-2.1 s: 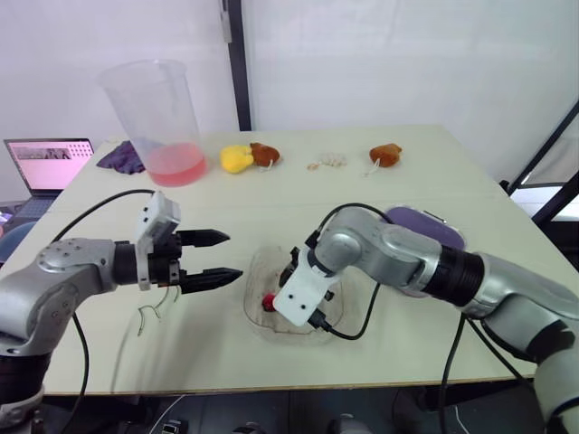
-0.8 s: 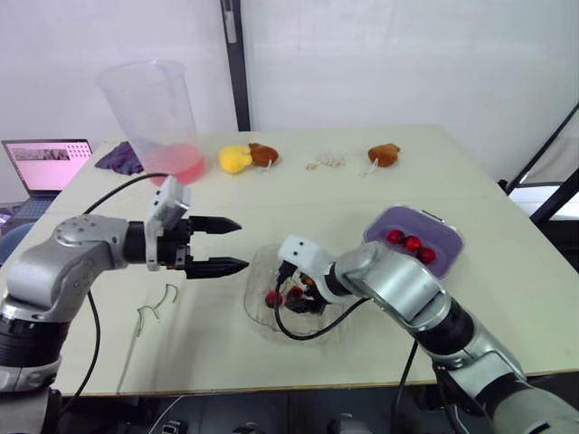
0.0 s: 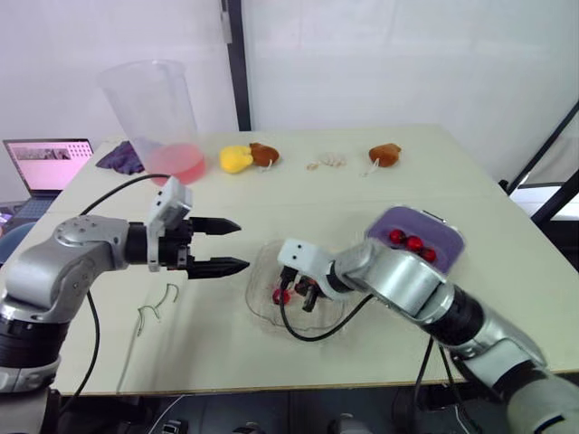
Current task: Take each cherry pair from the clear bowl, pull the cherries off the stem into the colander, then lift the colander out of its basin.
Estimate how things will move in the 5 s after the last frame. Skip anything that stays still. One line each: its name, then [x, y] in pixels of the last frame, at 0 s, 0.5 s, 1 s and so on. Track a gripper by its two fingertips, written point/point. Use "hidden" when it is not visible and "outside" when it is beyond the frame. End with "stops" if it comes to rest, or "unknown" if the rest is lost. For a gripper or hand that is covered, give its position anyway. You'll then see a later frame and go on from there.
dark red cherry: [303, 286] [284, 227] [275, 213] [277, 209] [277, 208] [273, 211] [258, 212] [268, 216] [269, 216] [270, 216] [276, 222]
bright red cherry: [281, 296] [262, 238] [262, 230] [261, 225] [264, 229] [259, 227] [242, 226] [252, 230] stops
green forked cherry stem: hidden [272, 219] [268, 209] [269, 202] [271, 202] [266, 201] [253, 200] [264, 201] [265, 200] [266, 200] [268, 204]
left gripper: [242, 229]/[251, 264] [244, 184]/[257, 205] [260, 179]/[276, 197] [267, 184]/[273, 191] [273, 187]/[275, 190] [269, 187]/[270, 190] [256, 186]/[258, 189] [267, 186]/[270, 189] [270, 184]/[272, 188] [272, 184]/[274, 187] [275, 187]/[277, 191]
right gripper: [303, 281]/[297, 289] [278, 221]/[280, 231] [271, 205]/[270, 217] [271, 203]/[271, 214] [272, 202]/[273, 213] [284, 196]/[285, 232] [319, 178]/[304, 204] [265, 190]/[254, 218] [261, 199]/[255, 216] [260, 200]/[256, 215] [266, 207]/[262, 220]

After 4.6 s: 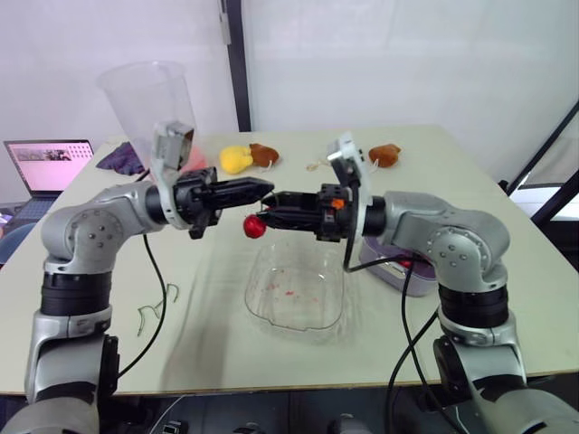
dark red cherry: [271, 216] [277, 223] [284, 230] [291, 241] [300, 268] [375, 240] [424, 262] [426, 263] hidden hidden hidden
bright red cherry: [254, 226] [256, 230] [257, 234] [257, 236] [252, 227] [254, 228] [257, 228] [264, 226] [269, 224] [269, 222] [272, 242]
green forked cherry stem: [266, 200] [269, 205] [272, 210] [273, 212] [266, 204] [268, 205] [271, 205] [279, 203] stops
left gripper: [272, 184]/[274, 187] [276, 188]/[277, 192] [279, 193]/[281, 196] [280, 194]/[282, 198] [275, 184]/[277, 187] [276, 184]/[279, 188] [279, 184]/[281, 188] [289, 182]/[290, 185] [293, 179]/[295, 183] stops
right gripper: [261, 200]/[256, 215] [267, 208]/[263, 221] [274, 217]/[271, 226] [281, 229]/[279, 236] [290, 259]/[288, 266] [370, 219]/[361, 230] [432, 213]/[408, 236] [336, 189]/[327, 223] [276, 206]/[266, 234] [263, 212]/[255, 232] [267, 234]/[262, 248]

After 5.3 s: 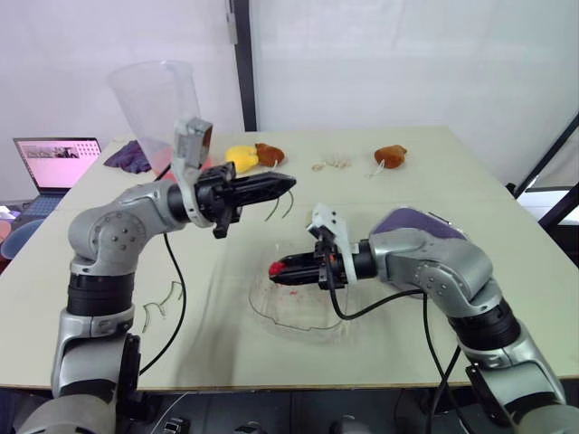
bright red cherry: [279, 271] [353, 231] [388, 246] [422, 262] [431, 265] [433, 266] [433, 266] [434, 267] [432, 266] [433, 267] hidden
green forked cherry stem: [280, 203] [276, 204] [257, 206] [245, 207] [201, 257] [178, 295] stops
left gripper: [294, 179]/[296, 183] [290, 181]/[292, 184] [269, 183]/[271, 186] [257, 185]/[259, 188] [215, 237]/[217, 240] [188, 278]/[190, 281] [163, 255]/[177, 258] [223, 202]/[233, 224] [282, 210]/[277, 245] [270, 217]/[271, 254] [262, 217]/[267, 254]
right gripper: [275, 262]/[269, 278] [348, 222]/[343, 238] [385, 236]/[377, 251] [412, 236]/[397, 259] [354, 197]/[358, 245] [329, 197]/[334, 243] [333, 202]/[333, 244] [408, 215]/[393, 251] [491, 263]/[459, 295] [436, 260]/[412, 288] [410, 261]/[394, 281]

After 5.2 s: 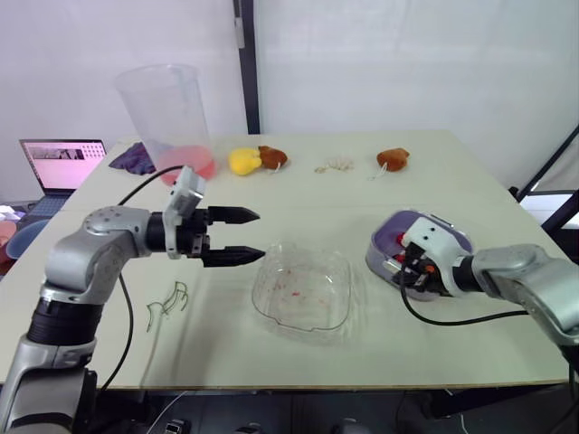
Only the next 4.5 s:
purple colander: [421, 251] [426, 247] [435, 218] [436, 210] [443, 211] [424, 210] [363, 184] [318, 212] [316, 218] [320, 218]
left gripper: [261, 217]/[266, 253] [270, 212]/[274, 250] [275, 214]/[279, 252] [274, 211]/[278, 248] [271, 211]/[276, 245] [254, 209]/[263, 239] [217, 216]/[233, 240] [202, 234]/[221, 259] [197, 216]/[218, 239] [202, 217]/[223, 241]
right gripper: [406, 263]/[392, 279] [407, 267]/[398, 277] [410, 241]/[402, 250] [412, 229]/[405, 235] [419, 222]/[412, 227] [403, 226]/[395, 231] [356, 208]/[348, 216] [324, 221]/[319, 235] [342, 182]/[340, 217] [433, 171]/[418, 207]

